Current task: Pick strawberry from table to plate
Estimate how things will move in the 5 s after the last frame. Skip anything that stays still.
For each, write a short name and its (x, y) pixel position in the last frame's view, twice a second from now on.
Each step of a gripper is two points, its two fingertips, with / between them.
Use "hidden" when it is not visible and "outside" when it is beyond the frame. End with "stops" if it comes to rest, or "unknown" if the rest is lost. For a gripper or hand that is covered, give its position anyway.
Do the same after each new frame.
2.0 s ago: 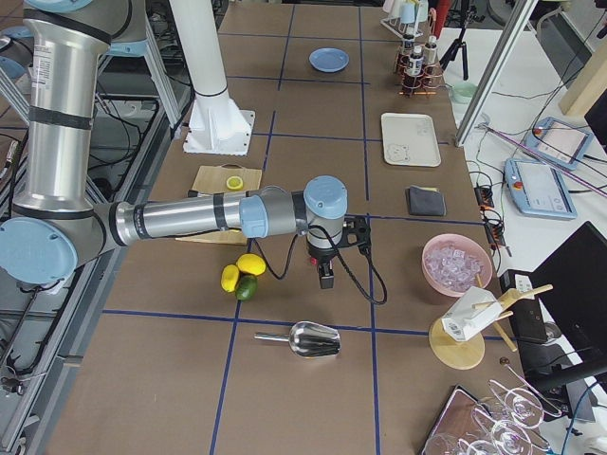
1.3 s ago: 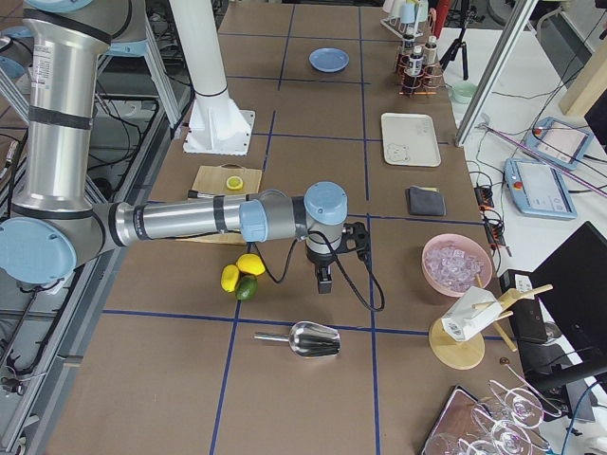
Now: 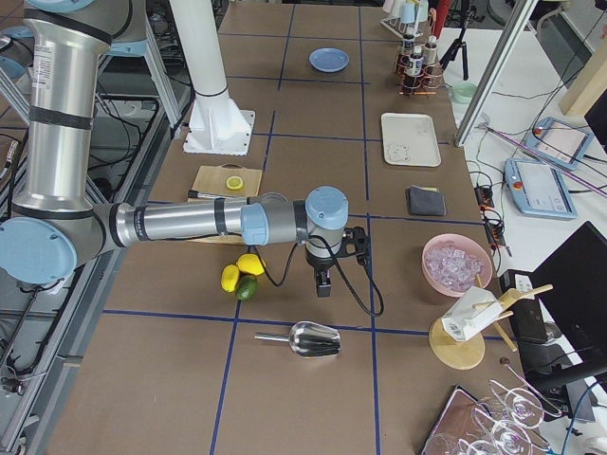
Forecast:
blue plate: (329, 60) (329, 60) (329, 60) (329, 60) (329, 60) (329, 61) (330, 62) (338, 64) (340, 78) (331, 106) (322, 131)
robot's left gripper: (336, 5)/(328, 9) (335, 27)/(328, 30) (339, 39)/(332, 43) (339, 46)/(332, 51) (336, 53)/(329, 58) (335, 56)/(330, 59) (335, 57)/(335, 57) (341, 55)/(341, 55) (338, 77)/(337, 77) (319, 110)/(319, 110) (318, 121)/(318, 122)

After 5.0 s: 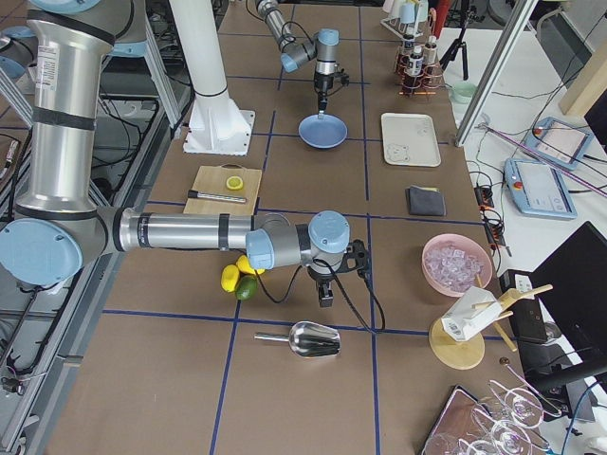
red strawberry: hidden hidden hidden hidden (313, 260) hidden hidden hidden hidden (322, 225) hidden
robot's left gripper: (318, 121)/(318, 121) (317, 122)/(318, 123) (317, 120)/(318, 123) (322, 100)/(322, 102) (331, 75)/(329, 78) (333, 62)/(330, 65) (333, 61)/(330, 65) (333, 61)/(330, 65) (333, 61)/(330, 65) (334, 52)/(330, 57) (338, 32)/(331, 37)
robot's right gripper: (317, 269)/(323, 299) (318, 267)/(323, 298) (317, 259)/(323, 289) (319, 244)/(324, 272) (316, 239)/(319, 263) (313, 248)/(315, 271) (312, 253)/(314, 274) (313, 257)/(314, 270) (317, 250)/(318, 258) (325, 208)/(325, 216) (322, 166)/(321, 173)

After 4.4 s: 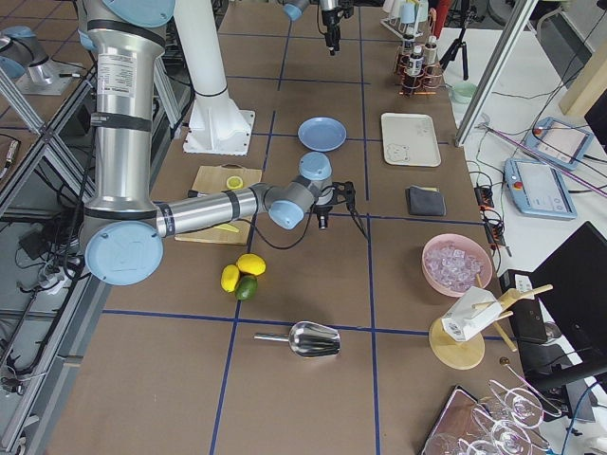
red strawberry: (322, 225) hidden hidden hidden hidden (322, 136) (322, 136) (322, 136) (322, 136) hidden hidden
robot's left gripper: (334, 56)/(330, 60) (337, 38)/(331, 43) (339, 13)/(330, 21) (338, 9)/(329, 17) (338, 9)/(329, 17) (339, 9)/(329, 17) (339, 9)/(329, 17) (338, 9)/(329, 17) (338, 9)/(329, 17) (338, 7)/(330, 15) (337, 0)/(330, 8)
robot's right gripper: (323, 222)/(324, 230) (324, 176)/(323, 184) (315, 140)/(314, 147) (320, 128)/(318, 134) (322, 132)/(320, 137) (322, 135)/(320, 140) (322, 135)/(320, 141) (322, 134)/(319, 141) (325, 123)/(318, 137) (324, 123)/(317, 141) (327, 161)/(326, 180)

